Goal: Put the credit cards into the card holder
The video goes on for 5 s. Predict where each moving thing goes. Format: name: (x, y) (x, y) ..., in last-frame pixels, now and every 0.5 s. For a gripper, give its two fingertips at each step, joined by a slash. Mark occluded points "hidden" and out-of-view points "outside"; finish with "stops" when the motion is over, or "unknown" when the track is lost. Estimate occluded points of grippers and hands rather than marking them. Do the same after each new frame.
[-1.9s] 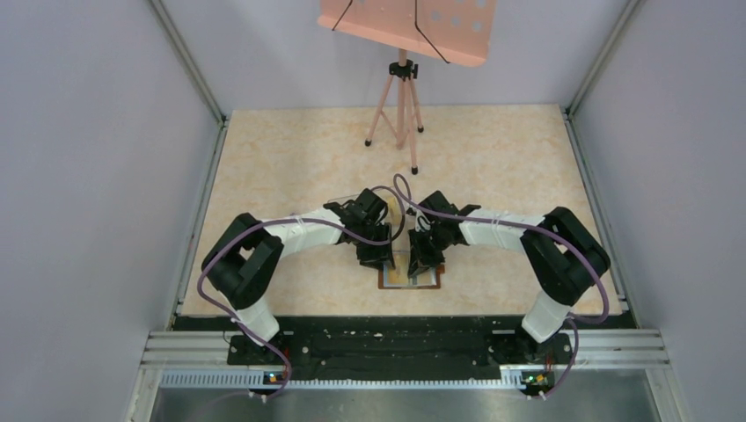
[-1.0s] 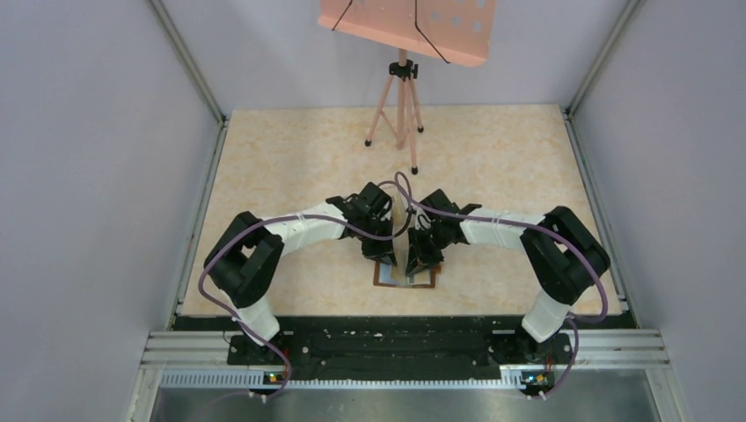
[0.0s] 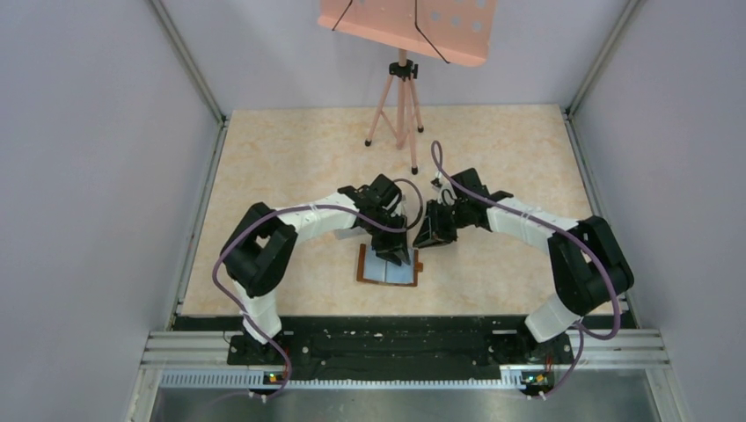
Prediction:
clear plastic card box: (368, 215) (368, 215) (368, 215) (378, 218) (389, 221) (396, 222) stops
silver credit card: hidden hidden (352, 218) (362, 221) (371, 224) (378, 226) (379, 226) (380, 226) (380, 226) hidden hidden
robot's left gripper: (402, 264)/(410, 263) (408, 245)/(416, 243) (353, 205)/(360, 201) (329, 222)/(339, 219) (348, 231)/(348, 231) (359, 234)/(364, 234) (367, 219)/(367, 219) (366, 230)/(366, 230) stops
robot's right gripper: (414, 244)/(418, 245) (410, 226)/(424, 230) (382, 188)/(395, 191) (376, 212)/(386, 213) (384, 220)/(394, 221) (383, 223)/(393, 224) (381, 221)/(390, 223) (381, 221)/(389, 222) (385, 228)/(391, 228) (381, 231)/(385, 231) (381, 230)/(381, 230)

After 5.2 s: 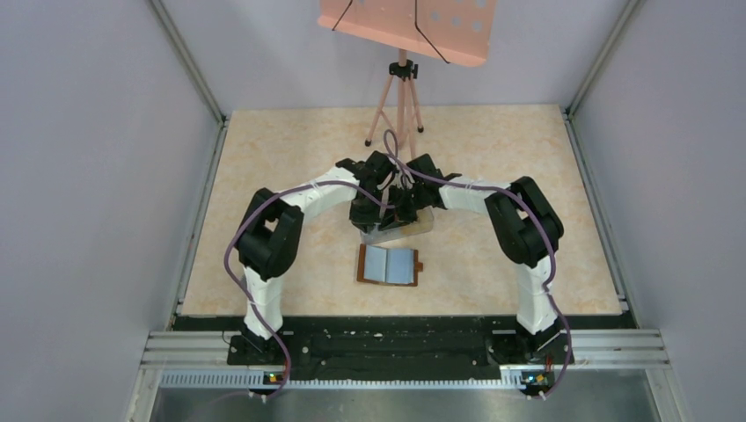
clear plastic card box: (396, 220) (394, 222) (394, 223) (394, 223) (390, 223) (389, 222) (387, 213) stops
silver credit card: hidden (371, 224) (371, 223) (374, 217) (387, 224) (401, 250) (394, 237) (394, 237) (390, 250) (394, 259) (397, 262)
robot's left gripper: (367, 231)/(369, 231) (362, 216)/(366, 215) (353, 222)/(358, 221) (353, 221)/(359, 219) (355, 257)/(361, 254) (362, 274)/(369, 272) (371, 278)/(371, 278) (367, 274)/(373, 271) (366, 262)/(371, 260) (366, 272)/(366, 272) (366, 275)/(366, 275)
robot's right gripper: (380, 230)/(380, 230) (378, 231)/(378, 231) (373, 235)/(374, 235) (380, 232)/(380, 232) (398, 227)/(398, 227) (411, 257)/(411, 257) (402, 240)/(402, 240) (402, 241)/(402, 241) (399, 252)/(399, 252) (405, 266)/(405, 266) (406, 268)/(406, 268)

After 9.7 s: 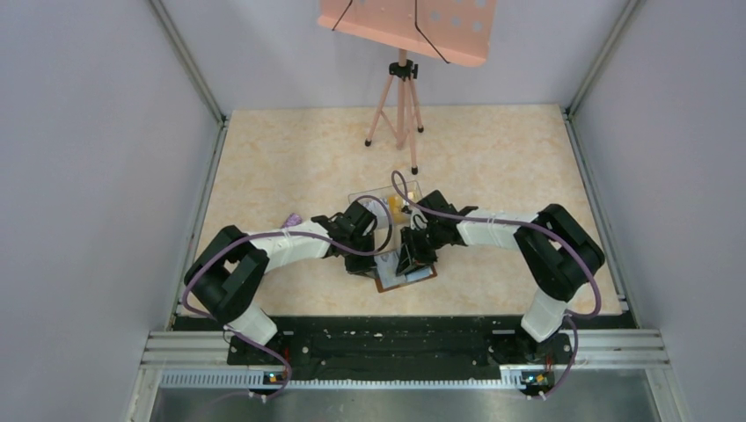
clear plastic card box: (387, 206) (387, 206) (387, 206) (387, 206) (387, 209) (388, 212) (393, 222) stops
robot's left gripper: (376, 277)/(376, 277) (377, 277)/(377, 277) (377, 276)/(377, 276) (374, 275)/(376, 275) (363, 235)/(377, 233) (358, 230)/(370, 225) (358, 232)/(366, 228) (369, 224)/(369, 224) (367, 237)/(367, 237) stops
robot's right gripper: (397, 273)/(402, 273) (396, 268)/(408, 268) (390, 268)/(401, 268) (389, 267)/(399, 266) (376, 207)/(389, 207) (385, 217)/(394, 216) (397, 233)/(407, 231) (386, 226)/(397, 226) (384, 226)/(394, 226) (387, 231)/(393, 231) (383, 232)/(389, 233)

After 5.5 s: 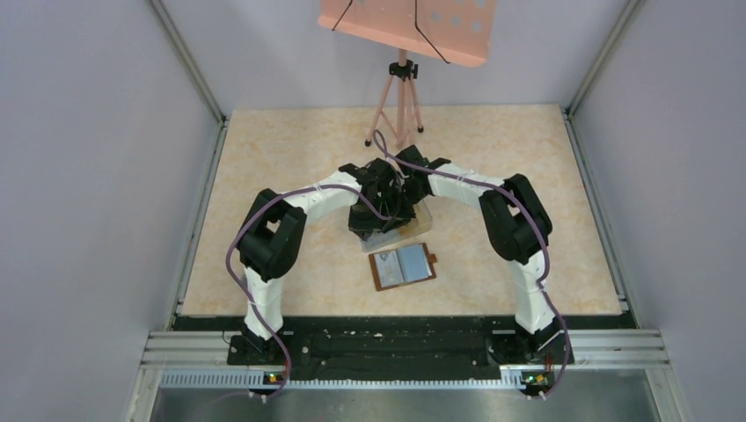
robot's left gripper: (366, 240)/(366, 240) (368, 240)/(368, 240) (369, 240)/(369, 240) (372, 240)/(372, 240) (371, 239)/(376, 238) (374, 236)/(379, 234) (375, 232)/(382, 228) (382, 219)/(389, 213) (376, 220)/(385, 216) (377, 233)/(386, 230) (382, 230)/(382, 230)
robot's right gripper: (378, 232)/(382, 233) (381, 231)/(388, 231) (382, 232)/(390, 232) (380, 232)/(390, 232) (378, 230)/(389, 230) (378, 228)/(388, 229) (382, 226)/(391, 227) (384, 222)/(394, 224) (390, 223)/(400, 225) (398, 229)/(399, 229) (391, 227)/(400, 228)

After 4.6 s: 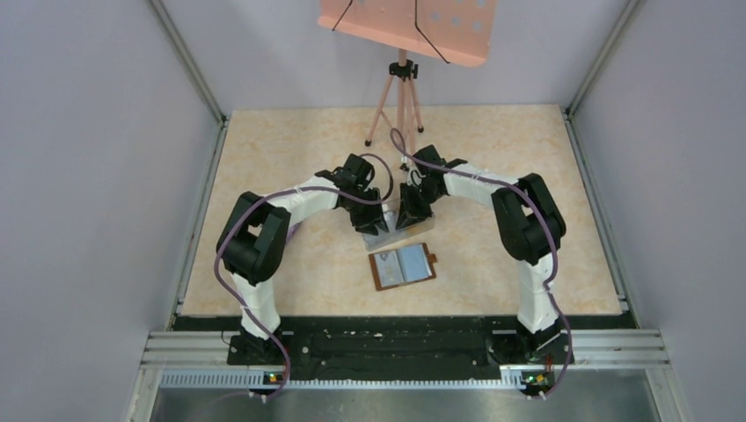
robot's right gripper: (398, 229)/(399, 229) (391, 227)/(400, 228) (389, 225)/(397, 227) (390, 222)/(395, 224) (395, 222)/(401, 223) (393, 224)/(402, 225) (389, 222)/(397, 223) (389, 220)/(394, 222) (386, 220)/(390, 221) stops

